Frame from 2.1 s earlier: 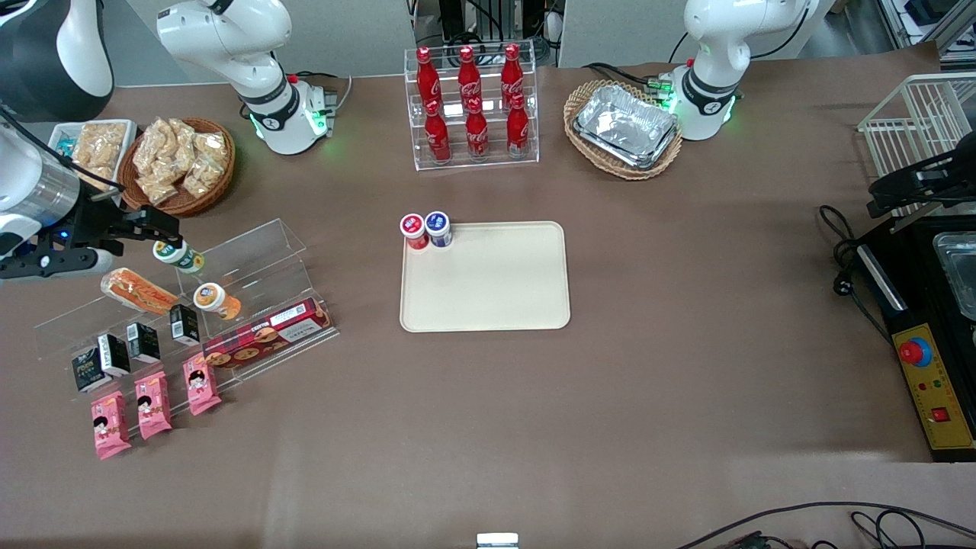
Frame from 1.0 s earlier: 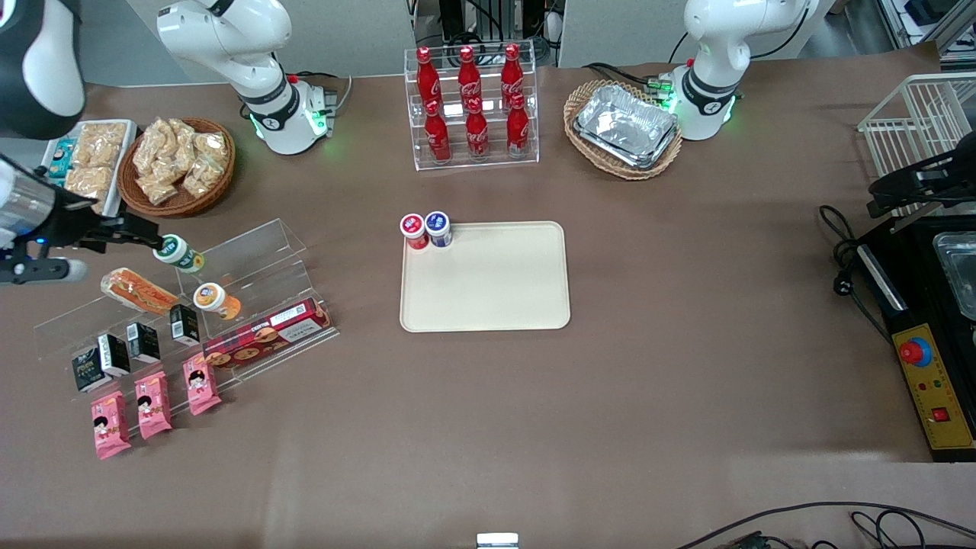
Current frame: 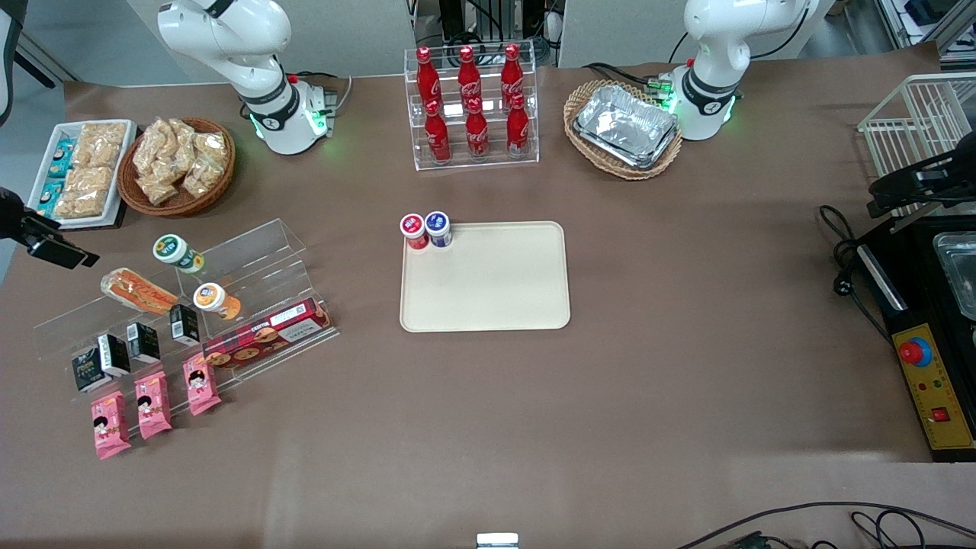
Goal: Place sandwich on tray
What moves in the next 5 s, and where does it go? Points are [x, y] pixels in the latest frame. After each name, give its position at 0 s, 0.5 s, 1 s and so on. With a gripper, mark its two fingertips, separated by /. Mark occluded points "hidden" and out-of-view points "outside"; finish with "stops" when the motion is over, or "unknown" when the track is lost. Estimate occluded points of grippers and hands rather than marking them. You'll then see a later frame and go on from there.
gripper: [60, 231]/[95, 261] [26, 230]/[58, 266] [49, 233]/[53, 281] [63, 242]/[57, 291] [76, 249]/[73, 297] [84, 260]/[80, 307] [100, 264]/[95, 309] [115, 262]/[110, 306] [123, 260]/[119, 303] [126, 271]/[122, 303] [116, 285]/[115, 302]

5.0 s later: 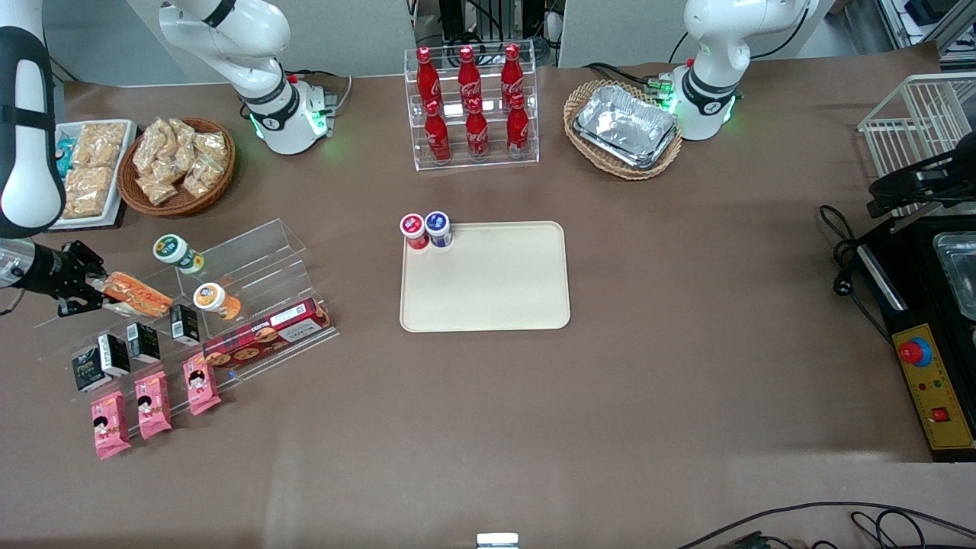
wrapped triangular sandwich: [134, 296] [90, 307] [90, 301] [174, 299] [270, 294] [348, 299] [418, 307] [463, 298] [482, 279] [470, 296] [473, 299]
gripper: [116, 285]/[116, 302] [72, 297]/[71, 314] [63, 292]/[68, 308] [147, 296]/[161, 306] [256, 276]/[277, 275] [325, 274]/[343, 263] [399, 304]/[407, 288] [466, 287]/[466, 274] [480, 275]/[477, 264] [467, 294]/[465, 283] [472, 300]/[466, 279]

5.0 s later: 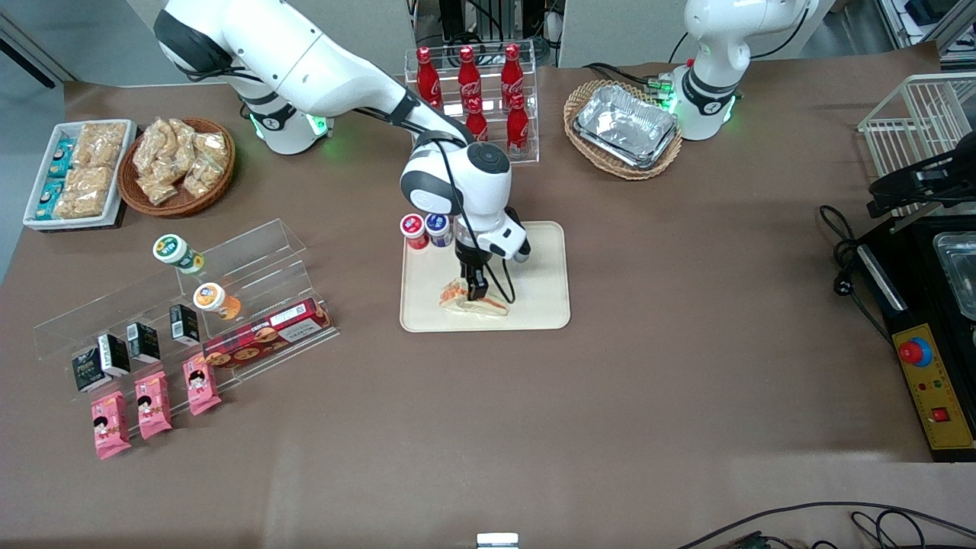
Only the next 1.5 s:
gripper: [472, 300]/[466, 279] [455, 313]/[454, 277] [368, 323]/[391, 281] [186, 327]/[235, 293]

